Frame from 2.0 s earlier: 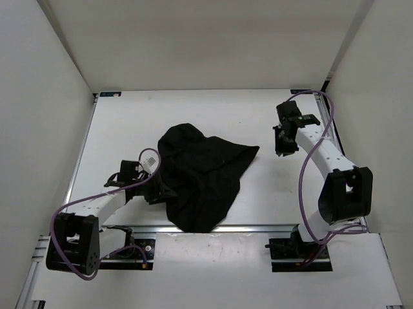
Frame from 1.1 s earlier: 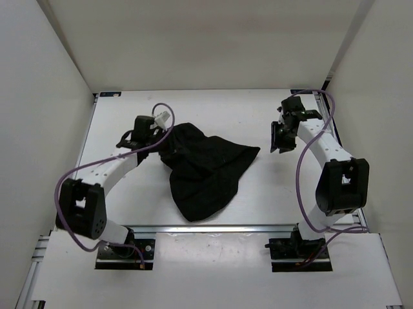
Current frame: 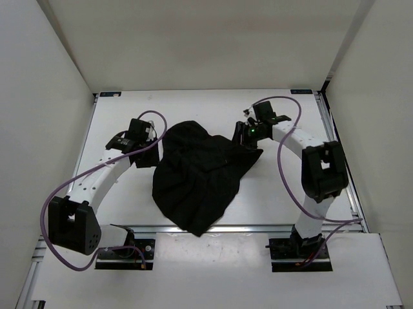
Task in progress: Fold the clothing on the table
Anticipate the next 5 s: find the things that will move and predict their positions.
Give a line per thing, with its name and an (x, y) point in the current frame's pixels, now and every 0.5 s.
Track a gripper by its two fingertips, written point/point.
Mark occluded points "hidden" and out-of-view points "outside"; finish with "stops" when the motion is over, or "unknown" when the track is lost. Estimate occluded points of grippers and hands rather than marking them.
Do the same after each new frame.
black pleated skirt: (199, 175) (199, 175) (199, 175) (206, 168) (214, 161) (225, 153) (216, 152) (195, 114) (212, 160) (214, 155) (189, 135)
robot's left gripper: (151, 165)/(159, 165) (152, 172)/(160, 170) (154, 172)/(162, 171) (154, 174)/(162, 172) (154, 174)/(161, 172) (156, 174)/(164, 172) (158, 177)/(166, 175) (159, 180)/(167, 178) (160, 181)/(167, 180) (161, 183)/(168, 181) (156, 183)/(163, 181)
robot's right gripper: (228, 150)/(236, 152) (219, 156)/(228, 157) (217, 160)/(225, 159) (218, 161)/(225, 159) (221, 152)/(221, 152) (254, 117)/(254, 117) (220, 120)/(220, 120) (237, 80)/(237, 80) (272, 167)/(272, 168) (269, 153)/(269, 153) (195, 119)/(195, 119)

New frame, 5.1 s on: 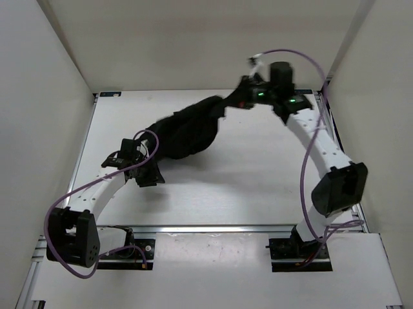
black pleated skirt: (184, 131) (216, 139) (214, 141) (206, 139) (203, 138) (202, 138) (202, 138) (202, 138) (202, 138) (202, 133) (200, 134)
robot's left gripper: (156, 183)/(164, 181) (156, 185)/(163, 182) (172, 180)/(173, 180) (199, 161)/(199, 161) (202, 167)/(202, 167) (206, 163)/(206, 163) (211, 159)/(211, 159) (209, 161)/(209, 161) (211, 159)/(211, 159) (218, 170)/(218, 170) (208, 175)/(208, 175)
robot's right gripper: (221, 103)/(221, 103) (254, 169)/(254, 169) (237, 153)/(237, 153) (221, 152)/(221, 152) (213, 145)/(213, 145) (211, 143)/(211, 143) (215, 146)/(215, 146) (213, 145)/(213, 145) (217, 147)/(217, 147) (223, 136)/(223, 136) (226, 153)/(226, 153)

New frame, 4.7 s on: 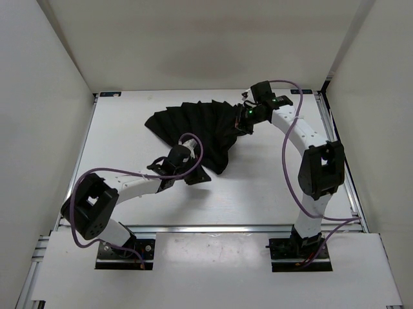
black pleated skirt: (199, 130) (201, 137) (201, 137) (204, 136) (212, 137) (212, 138) (210, 144) (208, 151) (208, 150) (209, 150) (211, 140)
robot's left gripper: (210, 178)/(210, 178) (211, 175)/(212, 175) (208, 174)/(217, 175) (207, 175)/(214, 175) (176, 157)/(183, 156) (161, 147)/(168, 145) (145, 156)/(152, 153) (157, 163)/(166, 157) (160, 182)/(168, 175) (162, 183)/(168, 177) (168, 153)/(168, 153)
robot's right gripper: (225, 136)/(225, 136) (226, 157)/(226, 157) (226, 154)/(226, 154) (227, 152)/(227, 152) (237, 164)/(237, 164) (237, 165)/(237, 165) (241, 167)/(241, 167) (239, 168)/(239, 168) (239, 168)/(239, 168) (241, 169)/(241, 169) (247, 159)/(247, 159)

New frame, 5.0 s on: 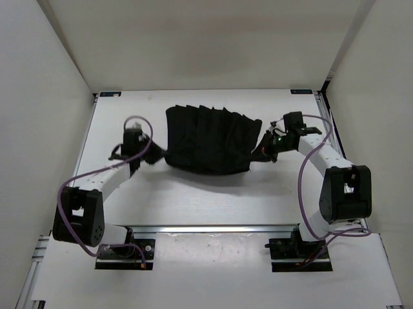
black pleated skirt: (211, 140) (216, 117) (201, 142) (215, 170) (213, 155) (215, 163) (217, 171) (216, 176) stops
robot's left gripper: (168, 152)/(168, 152) (168, 121)/(168, 121) (160, 102)/(160, 102) (168, 126)/(168, 126) (167, 118)/(167, 118) (171, 148)/(171, 148) (171, 182)/(171, 182) (170, 185)/(174, 181) (157, 175)/(165, 168) (148, 176)/(157, 171) (151, 187)/(159, 182)
robot's right gripper: (247, 159)/(247, 159) (261, 117)/(261, 117) (271, 143)/(271, 143) (260, 135)/(260, 135) (252, 126)/(252, 126) (256, 152)/(256, 152) (258, 174)/(258, 174) (263, 176)/(269, 177) (270, 161)/(281, 163) (264, 155)/(276, 160) (258, 153)/(267, 159)

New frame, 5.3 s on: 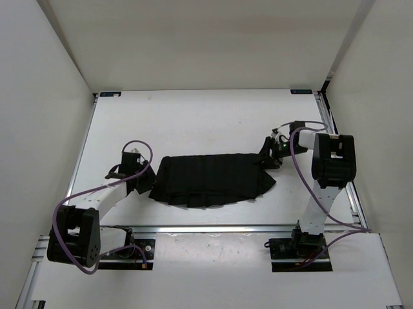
black pleated skirt: (212, 179) (222, 178) (225, 168) (212, 166) (206, 164) (203, 164) (203, 165) (198, 166) (191, 167) (185, 167) (185, 167)
robot's left gripper: (152, 187)/(160, 182) (164, 187)/(173, 183) (188, 181)/(196, 178) (191, 179)/(199, 176) (184, 182)/(192, 178) (163, 172)/(171, 167) (190, 160)/(190, 160) (178, 172)/(178, 172) (175, 173)/(175, 173) (169, 163)/(176, 159) (140, 162)/(151, 157)
robot's right gripper: (252, 163)/(258, 168) (260, 167)/(260, 167) (251, 148)/(251, 148) (211, 147)/(211, 147) (198, 146)/(199, 147) (201, 140)/(201, 140) (219, 135)/(219, 135) (224, 145)/(224, 145) (207, 166)/(207, 166) (213, 159)/(213, 159) (249, 142)/(253, 143)

